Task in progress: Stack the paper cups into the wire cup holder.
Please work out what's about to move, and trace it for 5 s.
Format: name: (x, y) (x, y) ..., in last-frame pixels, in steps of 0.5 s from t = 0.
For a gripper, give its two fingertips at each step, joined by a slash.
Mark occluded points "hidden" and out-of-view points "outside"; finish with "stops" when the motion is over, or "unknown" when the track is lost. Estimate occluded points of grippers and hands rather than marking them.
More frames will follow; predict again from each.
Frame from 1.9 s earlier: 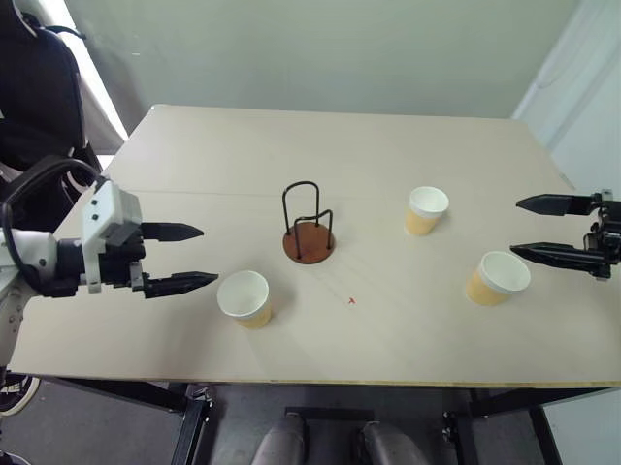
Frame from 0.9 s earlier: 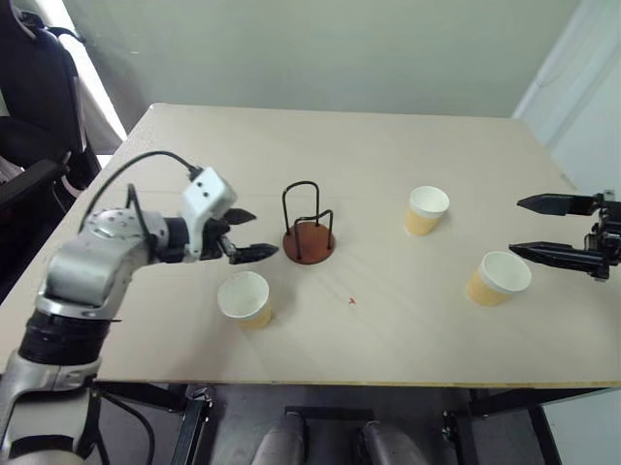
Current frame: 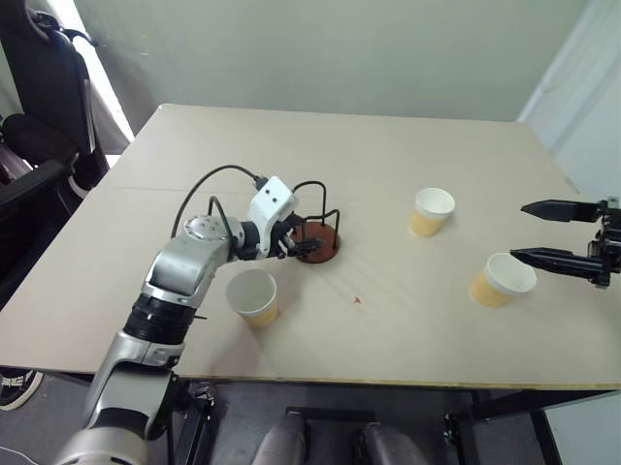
wire cup holder with wooden base: (313, 231) (321, 231) (344, 272) (365, 290) (368, 293) (369, 295) (367, 297) (367, 297) (365, 297) stops
yellow and white paper cup: (503, 280) (508, 282) (508, 282) (508, 282) (508, 282) (508, 282) (508, 282) (508, 282) (477, 259) (425, 221) (389, 231)
left gripper: (306, 220)/(323, 243) (321, 228)/(322, 232) (343, 267)/(344, 272) (365, 287)/(367, 291) (370, 291)/(371, 295) (361, 292)/(374, 327) (324, 237)/(337, 279) (265, 215)/(271, 269) (249, 213)/(255, 269) (245, 212)/(252, 267) (243, 218)/(253, 272)
right gripper: (520, 208)/(509, 252) (523, 209)/(511, 253) (522, 210)/(510, 254) (517, 218)/(507, 263) (503, 245)/(499, 296) (497, 246)/(494, 298) (505, 251)/(497, 297) (504, 265)/(494, 306) (477, 257)/(468, 287) (441, 222)/(433, 240) (410, 232)/(398, 248)

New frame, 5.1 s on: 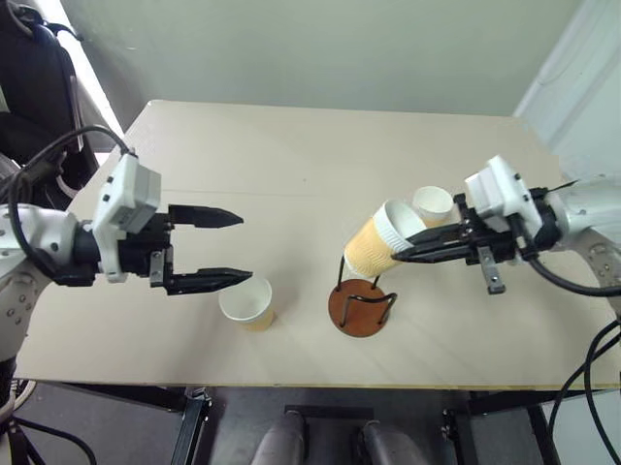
wire cup holder with wooden base: (360, 297) (360, 297) (355, 292) (355, 292) (355, 292) (353, 291) (348, 290) (346, 290) stops
yellow and white paper cup: (384, 239) (375, 272) (361, 281) (359, 281) (359, 281) (356, 281) (352, 280) (351, 280) (350, 280) (348, 281) (347, 285)
yellow and white paper cup: (430, 210) (428, 210) (426, 208) (424, 207) (424, 206) (402, 214) (370, 236) (366, 251) (358, 266) (348, 275) (347, 278)
yellow and white paper cup: (247, 301) (247, 299) (245, 297) (244, 297) (244, 297) (241, 297) (237, 296) (235, 296) (235, 296) stops
left gripper: (244, 221)/(253, 274) (239, 217)/(246, 273) (229, 217)/(237, 274) (232, 222)/(241, 279) (232, 227)/(243, 285) (230, 225)/(241, 282) (230, 225)/(241, 281) (231, 228)/(242, 285) (233, 246)/(241, 301) (236, 274)/(239, 327) (233, 285)/(234, 335)
right gripper: (405, 239)/(391, 257) (383, 264)/(387, 281) (431, 175)/(425, 214) (426, 201)/(422, 233) (426, 206)/(422, 228) (416, 215)/(409, 228) (397, 235)/(387, 252) (386, 251)/(380, 267) (418, 242)/(426, 272) (495, 218)/(504, 267) (498, 229)/(506, 284)

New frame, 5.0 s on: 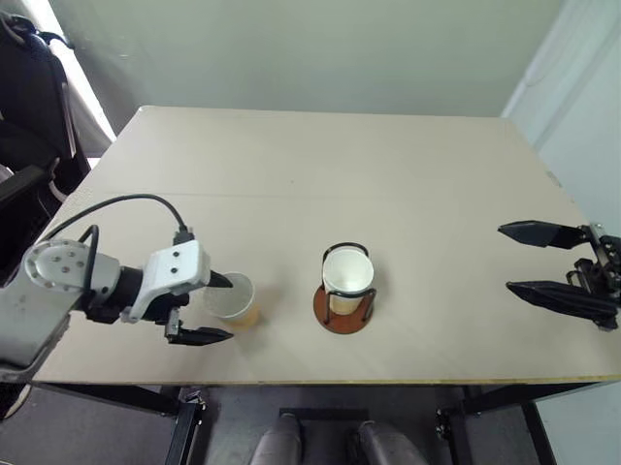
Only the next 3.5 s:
yellow and white paper cup: (347, 285) (347, 285) (355, 284) (357, 282) stops
yellow and white paper cup: (347, 278) (347, 278) (355, 277) (357, 276) stops
yellow and white paper cup: (232, 300) (232, 300) (252, 210) (299, 187) (330, 219) (357, 247) (360, 264) (361, 267)
left gripper: (233, 285)/(234, 335) (239, 307)/(243, 319) (254, 219)/(259, 224) (296, 198)/(303, 206) (327, 227)/(331, 237) (354, 250)/(355, 265) (365, 220)/(348, 265) (251, 230)/(251, 275)
right gripper: (498, 229)/(506, 284) (500, 222)/(504, 279) (502, 228)/(505, 286) (505, 228)/(503, 286) (507, 230)/(500, 288) (508, 234)/(498, 293) (505, 233)/(495, 293) (508, 246)/(503, 300)

